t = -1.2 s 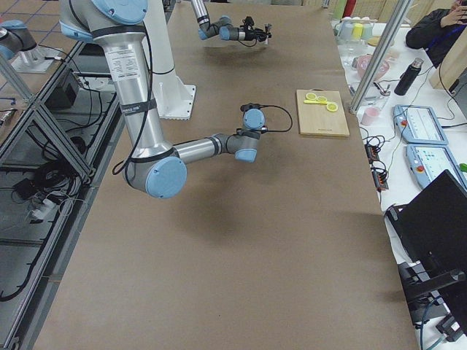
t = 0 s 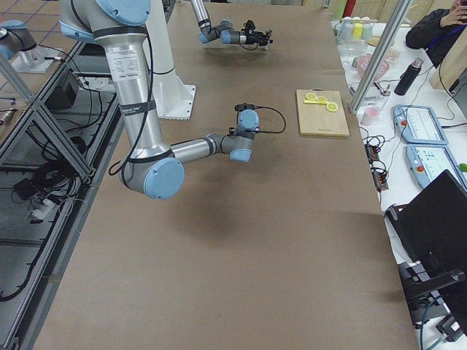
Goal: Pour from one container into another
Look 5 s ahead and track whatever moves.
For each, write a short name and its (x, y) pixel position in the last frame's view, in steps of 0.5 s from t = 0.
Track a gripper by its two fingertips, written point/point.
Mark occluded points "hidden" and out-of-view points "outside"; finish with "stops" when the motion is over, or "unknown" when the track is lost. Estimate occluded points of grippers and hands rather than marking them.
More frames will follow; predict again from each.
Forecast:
robot's left gripper: (271, 37)/(273, 41) (269, 34)/(273, 41) (267, 27)/(271, 33) (267, 20)/(271, 27) (268, 25)/(271, 32) (274, 38)/(276, 44) (283, 30)/(286, 35) (287, 5)/(288, 12) outside/(266, 4) outside outside
robot's right gripper: (239, 133)/(248, 133) (235, 134)/(245, 134) (235, 134)/(244, 134) (232, 134)/(246, 134) (230, 132)/(247, 132) (230, 125)/(248, 125) (244, 111)/(262, 113) (279, 114)/(296, 124) (296, 142)/(309, 156) (294, 166)/(303, 184) (283, 189)/(289, 210)

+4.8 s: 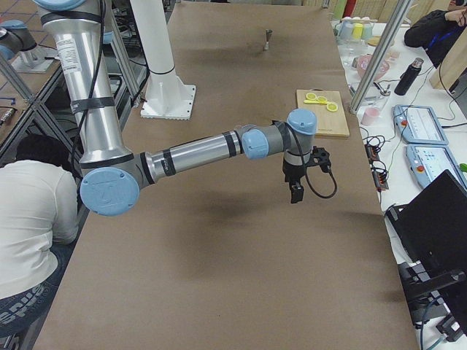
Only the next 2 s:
robot's right gripper: (288, 183)/(294, 203) (276, 198)/(282, 220) (271, 206)/(277, 230) stops

